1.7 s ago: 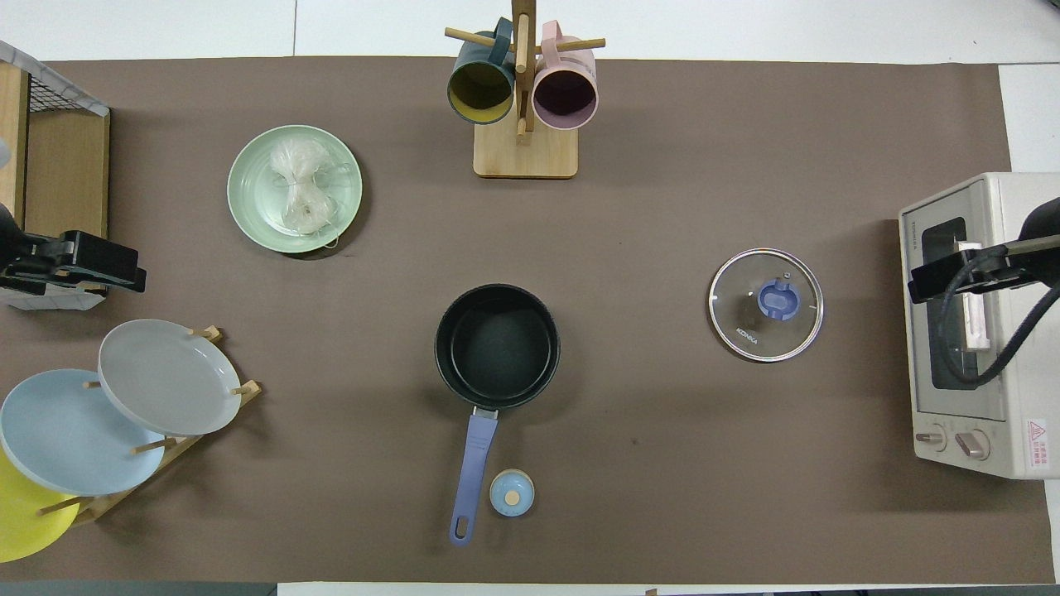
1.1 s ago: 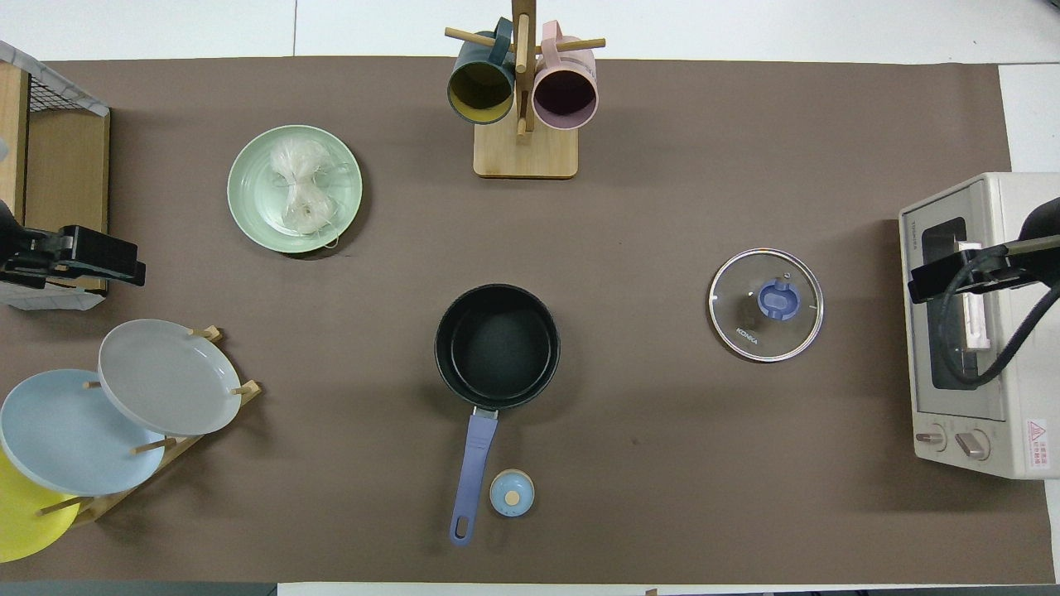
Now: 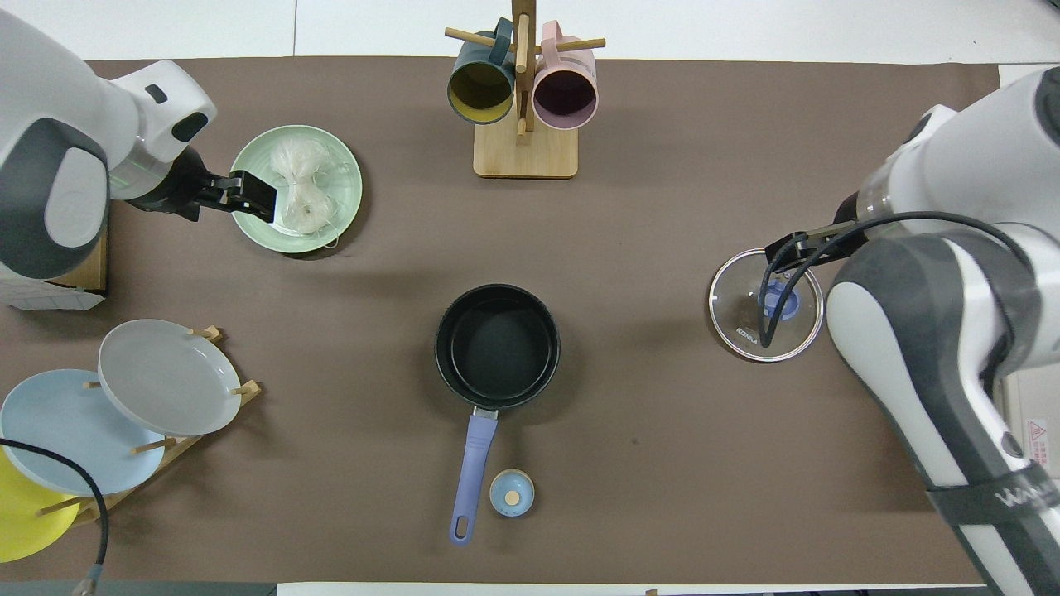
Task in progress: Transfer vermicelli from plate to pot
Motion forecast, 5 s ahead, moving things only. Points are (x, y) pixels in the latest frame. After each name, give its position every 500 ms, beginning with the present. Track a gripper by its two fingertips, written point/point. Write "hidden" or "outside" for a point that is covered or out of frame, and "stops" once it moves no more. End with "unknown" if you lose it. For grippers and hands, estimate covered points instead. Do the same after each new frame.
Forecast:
white vermicelli bundle: (303, 184) (303, 184) (303, 184) (303, 184) (302, 185) (285, 194) (304, 228) (462, 348) (517, 392) (509, 366) (500, 354)
glass lid with blue knob: (765, 305) (765, 305) (765, 305) (765, 305) (765, 305) (768, 301) (773, 295) (788, 283) (766, 285) (720, 289) (696, 292)
robot's left gripper: (263, 213)/(192, 212) (308, 190)/(248, 190) (319, 183)/(262, 181) (324, 182)/(269, 180) (306, 183)/(291, 182) (291, 183)/(276, 182) (281, 211)/(262, 214) (455, 333)/(435, 334) (521, 384)/(504, 385) (510, 355)/(494, 355) (501, 339)/(474, 338)
robot's right gripper: (855, 249)/(781, 263) (806, 268)/(745, 285) (795, 279)/(740, 300) (794, 283)/(743, 303) (794, 285)/(750, 301) (789, 287)/(752, 301) (801, 273)/(761, 288) (817, 257)/(774, 275) (784, 261)/(739, 277) (754, 266)/(708, 281) (717, 272)/(669, 282)

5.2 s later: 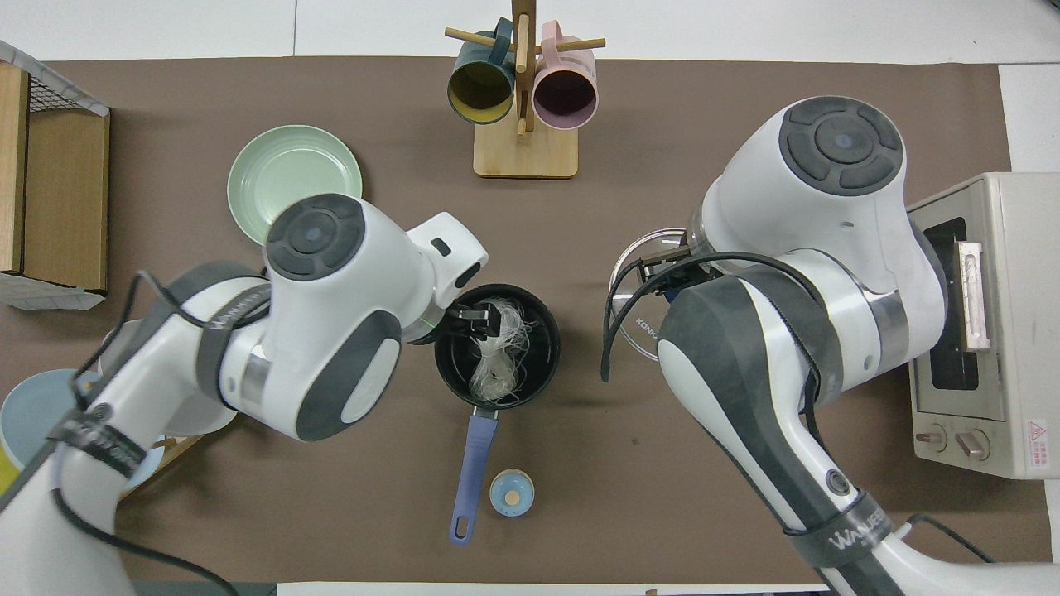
glass lid with blue knob: (679, 296) (549, 336) (510, 343) hidden hidden hidden hidden hidden (497, 346) stops
robot's left gripper: (479, 328)/(423, 328) (315, 304)/(236, 303) (217, 303)/(134, 301) (175, 284)/(84, 283) (144, 270)/(49, 271) (162, 271)/(71, 272) (163, 273)/(71, 273) (165, 276)/(73, 276) (163, 274)/(70, 276) (158, 278)/(64, 281) (156, 281)/(62, 284)
robot's right gripper: (707, 276)/(658, 286) (568, 317)/(517, 325) (519, 327)/(474, 337) (511, 322)/(465, 331) (515, 330)/(470, 338) (517, 332)/(472, 340) (517, 332)/(472, 341) (518, 332)/(472, 341) (578, 294)/(508, 301) (827, 255)/(740, 257) (978, 275)/(882, 282)

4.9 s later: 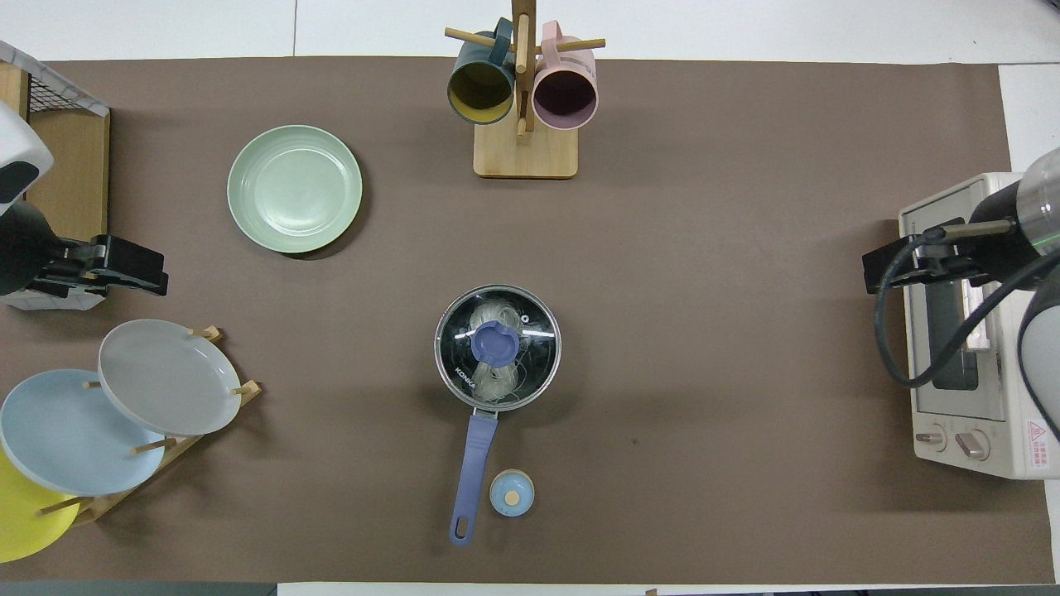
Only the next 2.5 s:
robot's right gripper: (967, 275)/(871, 281) (971, 271)/(877, 279) (979, 281)/(886, 287) (996, 285)/(903, 289) stops

